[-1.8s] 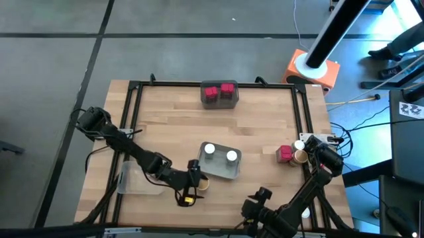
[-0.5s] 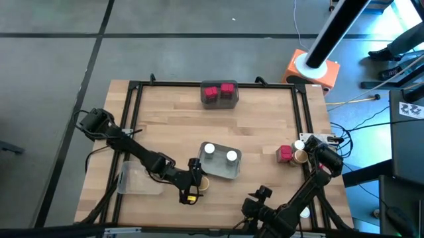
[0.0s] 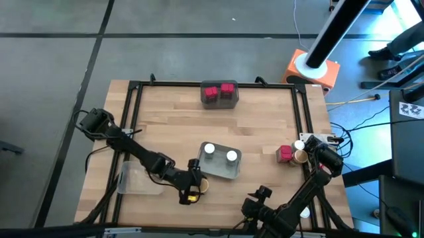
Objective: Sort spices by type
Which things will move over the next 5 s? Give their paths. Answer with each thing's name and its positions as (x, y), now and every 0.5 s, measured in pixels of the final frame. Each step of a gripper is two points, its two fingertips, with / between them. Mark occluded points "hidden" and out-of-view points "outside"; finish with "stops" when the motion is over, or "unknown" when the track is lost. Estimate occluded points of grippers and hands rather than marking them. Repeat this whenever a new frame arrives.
tan-lidded spice jar: (203, 184) (191, 188) hidden hidden hidden (140, 172) (138, 172) stops
robot's left gripper: (207, 180)/(204, 193) (196, 185)/(193, 198) (167, 179)/(164, 193) (143, 175)/(142, 188) (141, 168)/(142, 180) (142, 166)/(142, 178) (140, 167)/(141, 179) (141, 165)/(142, 177) (137, 164)/(137, 180) (147, 152)/(148, 167) (161, 146)/(163, 161)
robot's right gripper: (242, 209)/(248, 195) (241, 208)/(247, 193) (239, 208)/(247, 193) (238, 206)/(246, 192) (236, 204)/(244, 190) (234, 202)/(243, 189) (233, 201)/(241, 187) (232, 201)/(241, 188) (232, 201)/(241, 187) (233, 178)/(242, 164) (252, 151)/(261, 137)

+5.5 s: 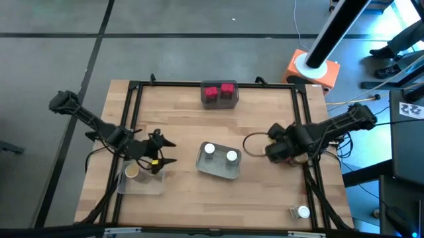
white-capped spice bottle: hidden (295, 146) (295, 146) (295, 146) (297, 147) (297, 147) (298, 147) (288, 144) (277, 141) (265, 138) (248, 138)
robot's left gripper: (176, 146)/(177, 160) (184, 140)/(186, 154) (188, 139)/(191, 152) stops
robot's right gripper: (274, 147)/(284, 136) (281, 145)/(289, 133) (292, 152)/(296, 139) (291, 149)/(298, 137) (297, 152)/(304, 141) (296, 150)/(301, 142) (299, 150)/(303, 143) (289, 142)/(293, 135) (278, 141)/(282, 134) (267, 137)/(271, 130) (257, 133)/(259, 126)

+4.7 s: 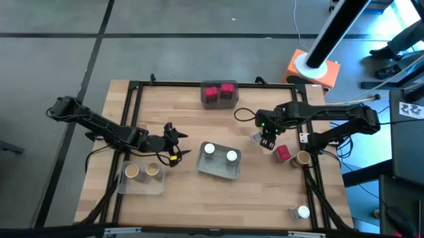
white-capped spice bottle: (260, 136) (240, 140) (222, 149) hidden hidden hidden hidden (216, 153) stops
robot's right gripper: (264, 137)/(268, 129) (249, 137)/(251, 128) (230, 153)/(229, 144) (227, 156)/(225, 148) (226, 155)/(224, 147) (226, 157)/(223, 145) (227, 155)/(225, 141) (247, 147)/(248, 133) (275, 137)/(283, 126) (280, 148)/(292, 136) (273, 152)/(284, 143)

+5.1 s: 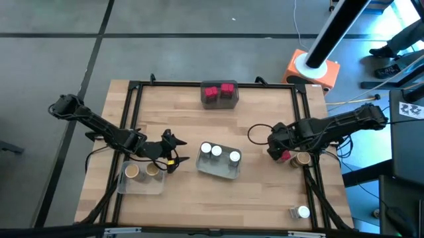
red-lidded spice container: (282, 154) (282, 154) (281, 154) hidden hidden hidden (237, 104) (233, 97) hidden (229, 98) (228, 99)
robot's left gripper: (188, 144)/(190, 157) (188, 144)/(190, 157) (188, 144)/(190, 157) (188, 144)/(190, 157) (188, 144)/(190, 157) (188, 144)/(190, 157) (190, 141)/(193, 154) (189, 127)/(193, 140) (183, 114)/(189, 127) stops
robot's right gripper: (274, 151)/(287, 142) (276, 154)/(289, 145) (276, 154)/(289, 146) (276, 160)/(289, 152) (279, 158)/(285, 152) (261, 141)/(265, 134) (241, 116)/(245, 108) (233, 100)/(236, 92) (230, 97)/(232, 90) (231, 101)/(232, 94) (230, 102)/(232, 95)

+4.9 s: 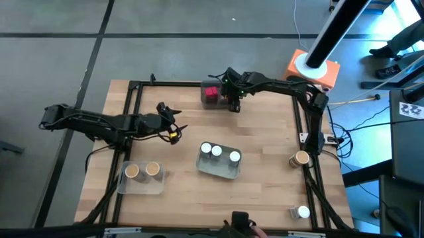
robot's right gripper: (230, 101)/(231, 94) (229, 103)/(231, 94) (234, 104)/(235, 94) (247, 124)/(249, 114) (262, 143)/(266, 132) (281, 153)/(287, 137) (287, 160)/(291, 143) (296, 162)/(301, 146) (298, 163)/(304, 148) (298, 167)/(303, 152) (295, 169)/(301, 155)

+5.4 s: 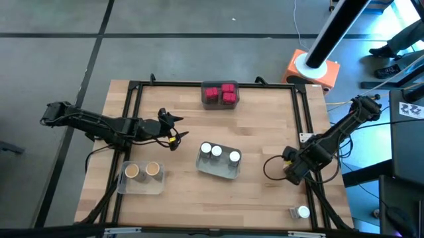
tan-lidded spice jar: hidden hidden hidden (264, 171) (235, 180) (207, 191) hidden hidden hidden (204, 183) (204, 183)
robot's left gripper: (184, 119)/(189, 131) (184, 119)/(189, 131) (186, 126)/(189, 140) (186, 136)/(187, 150) (182, 152)/(182, 166) (180, 159)/(178, 174) (178, 159)/(177, 173) (179, 158)/(177, 172) (179, 158)/(177, 172) (180, 159)/(179, 173) (195, 173)/(193, 189)
robot's right gripper: (291, 175)/(298, 162) (288, 176)/(296, 164) (284, 178)/(290, 168) (266, 177)/(271, 166) (236, 189)/(238, 174) (204, 202)/(204, 187) (205, 194)/(206, 180) (210, 191)/(211, 178) (209, 194)/(210, 177) (223, 195)/(225, 177) (237, 202)/(245, 185)

